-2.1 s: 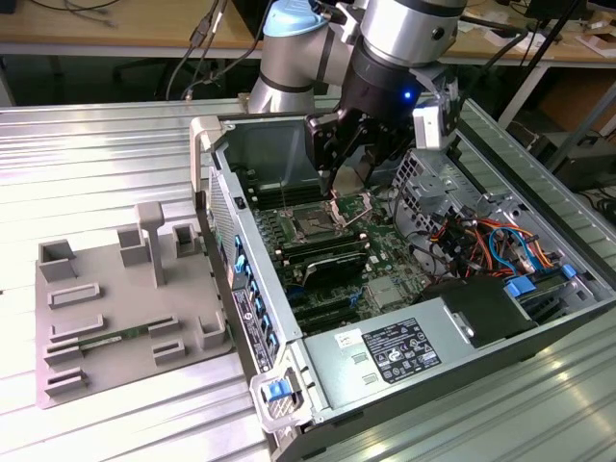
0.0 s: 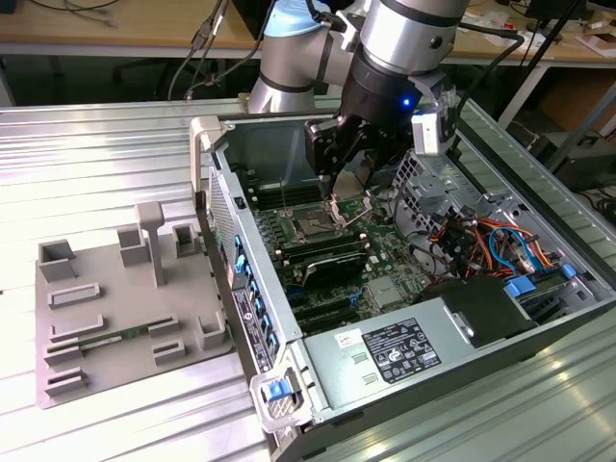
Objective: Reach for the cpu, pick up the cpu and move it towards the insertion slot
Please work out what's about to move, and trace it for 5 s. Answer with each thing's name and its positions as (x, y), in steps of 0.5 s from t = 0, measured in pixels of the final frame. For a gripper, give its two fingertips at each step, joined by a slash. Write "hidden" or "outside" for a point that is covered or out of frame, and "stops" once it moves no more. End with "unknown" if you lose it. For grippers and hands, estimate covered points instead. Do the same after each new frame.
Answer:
square metallic CPU chip: (346, 184) (348, 184) (349, 185) (351, 186) (352, 186) (353, 187) (355, 188) stops
black two-finger gripper: (325, 197)/(365, 186) (327, 197)/(367, 186) (329, 198)/(368, 186) (330, 198)/(370, 187) (331, 198)/(371, 187) (333, 199)/(372, 187) (335, 199)/(375, 188) stops

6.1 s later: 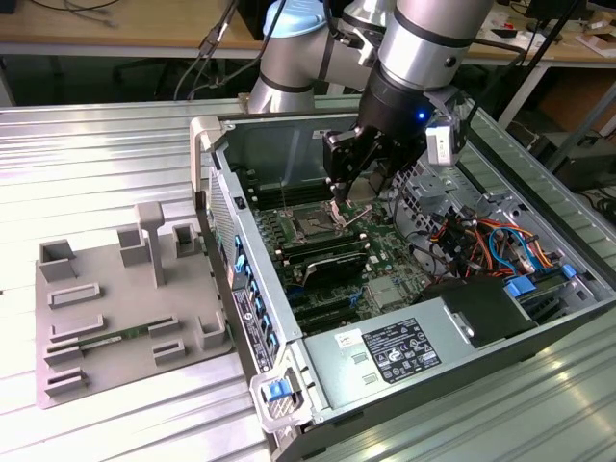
black two-finger gripper: (340, 201)/(379, 190) (341, 202)/(381, 190) (343, 203)/(383, 191) (346, 204)/(385, 193) (347, 204)/(386, 193) (348, 204)/(387, 192) (349, 203)/(388, 192) (350, 202)/(389, 190) stops

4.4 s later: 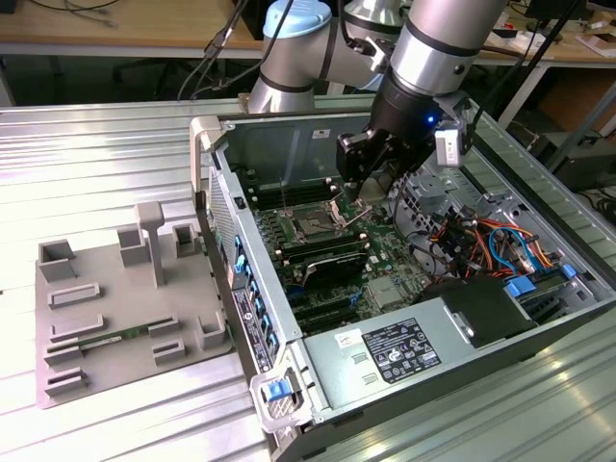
square metallic CPU chip: (372, 190) (372, 188) (373, 187) (373, 186) (374, 185) (374, 183) (374, 182) (374, 180) (373, 177) (371, 174) (370, 171)
black two-finger gripper: (352, 200)/(391, 189) (353, 199)/(391, 187) (354, 198)/(392, 186) (354, 196)/(393, 185) (355, 195)/(393, 184) (355, 194)/(394, 182) (355, 192)/(394, 181) (355, 191)/(394, 179) (354, 188)/(392, 176) (352, 185)/(391, 173) (350, 182)/(389, 170)

